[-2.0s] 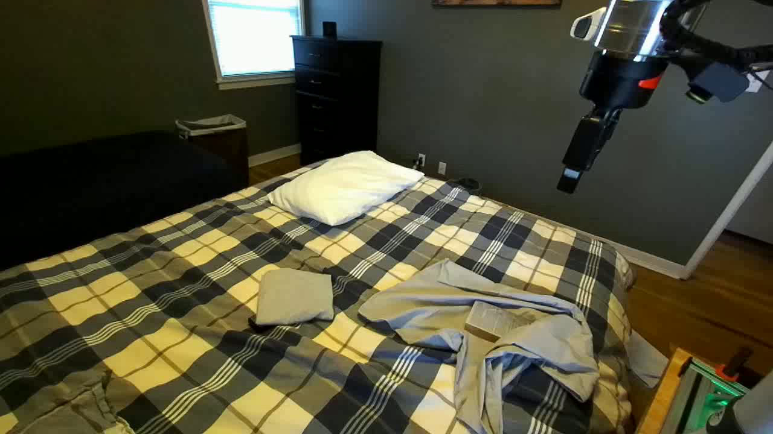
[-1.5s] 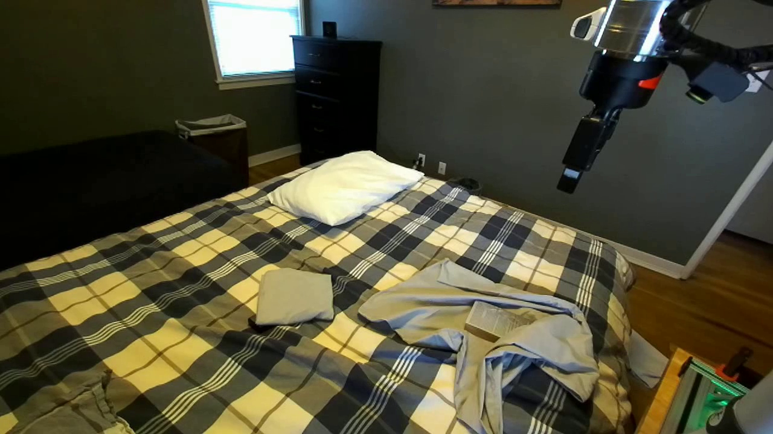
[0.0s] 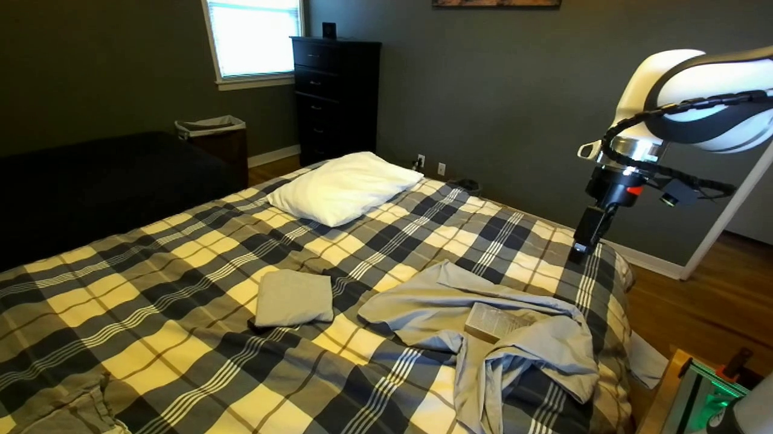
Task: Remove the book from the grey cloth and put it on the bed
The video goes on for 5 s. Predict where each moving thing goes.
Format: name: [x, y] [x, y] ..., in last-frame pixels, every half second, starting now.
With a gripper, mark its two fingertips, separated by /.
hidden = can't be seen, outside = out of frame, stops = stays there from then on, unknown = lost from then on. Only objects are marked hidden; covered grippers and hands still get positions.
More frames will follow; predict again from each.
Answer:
gripper: [585, 252]/[575, 261] [590, 253]/[583, 259] [590, 277]/[587, 277] [581, 276]/[574, 278] [548, 286]/[542, 293] [540, 291]/[534, 298] [535, 291]/[530, 299] [516, 302]/[511, 313] [503, 303]/[497, 315] [505, 306]/[500, 319] [515, 313]/[509, 326]

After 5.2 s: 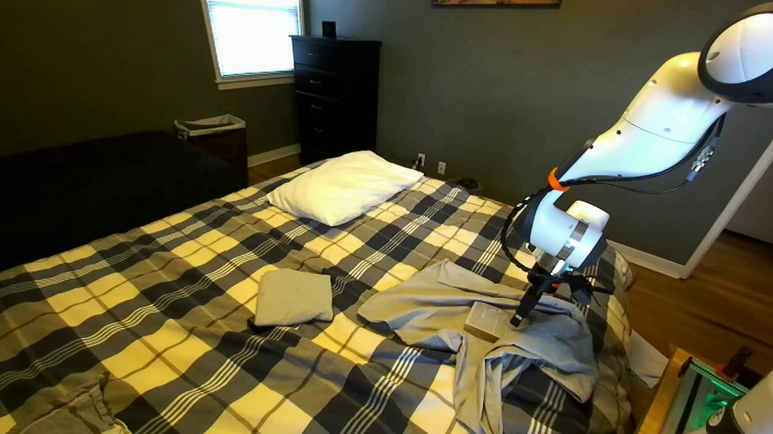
grey paperback book: [500, 324] [500, 324] [500, 324] [500, 324] [500, 324] [500, 324] [500, 326] [500, 328] [503, 327] [508, 323] [527, 299]
gripper: [520, 313]/[514, 325] [514, 305]/[508, 317] [504, 306]/[499, 318] [508, 309]/[504, 322] [508, 313]/[505, 326] [510, 311]/[506, 323] [496, 312]/[495, 322] [489, 323]/[490, 333] [491, 319]/[492, 323] [500, 315]/[503, 317] [522, 288]/[524, 292]

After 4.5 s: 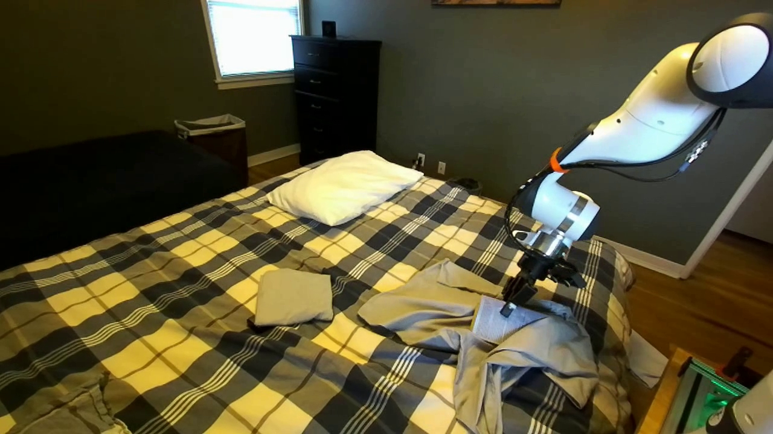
grey paperback book: [508, 323] [529, 297] [532, 292] [524, 306] [516, 311] stops
large crumpled grey cloth: [492, 332] [503, 333] stops
gripper: [501, 314]/[504, 316] [523, 286]/[525, 290] [529, 274]/[531, 278] [523, 282]/[524, 284] [525, 289]/[526, 291] [538, 298]/[538, 308] [545, 296]/[542, 308] [539, 294]/[535, 305] [535, 290]/[537, 305] [522, 286]/[524, 301] [515, 296]/[518, 310]

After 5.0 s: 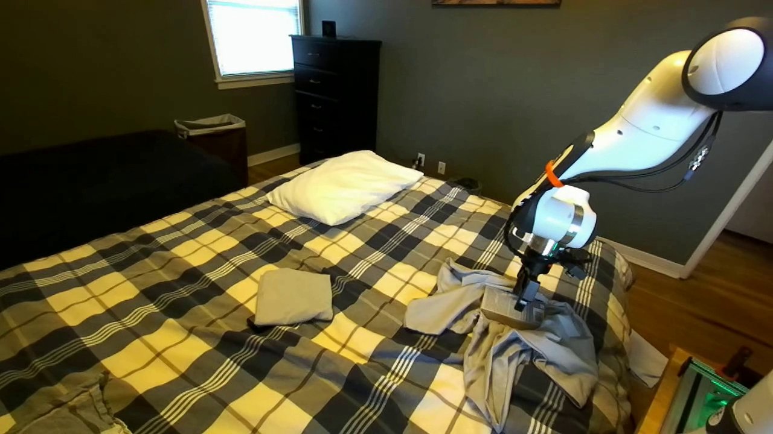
grey paperback book: [513, 309] [513, 310] [513, 310] [512, 310] [513, 311] [513, 314] [514, 314] [519, 310] [523, 293] [513, 269] [479, 253]
gripper: [515, 296]/[518, 310] [517, 299]/[519, 313] [524, 293]/[525, 306] [509, 299]/[510, 311] [509, 303]/[512, 312] [503, 314]/[511, 319] [504, 316]/[509, 320] [511, 310]/[514, 313] [516, 287]/[520, 292] [512, 264]/[515, 269] [475, 238]/[475, 243]

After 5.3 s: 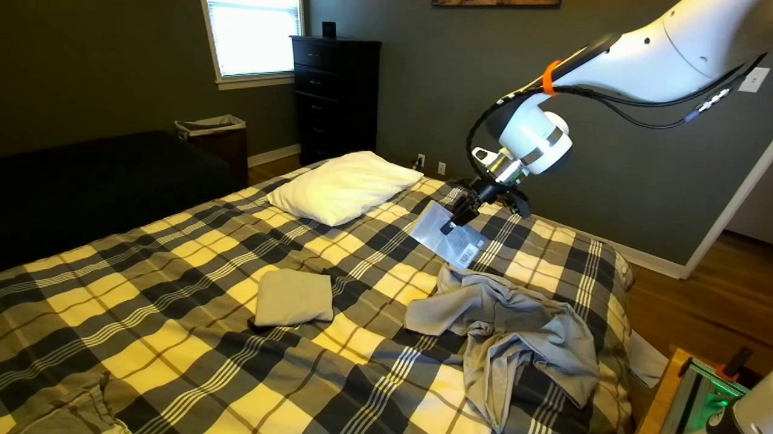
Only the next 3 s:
grey paperback book: [448, 236] [406, 259] [370, 286] [334, 315] [301, 369] [309, 402] [333, 411]
gripper: [441, 230]/[442, 233] [409, 247]/[413, 250] [394, 248]/[398, 250] [330, 308]/[331, 308] [299, 361]/[293, 362] [307, 392]/[296, 394] [320, 358]/[290, 365]

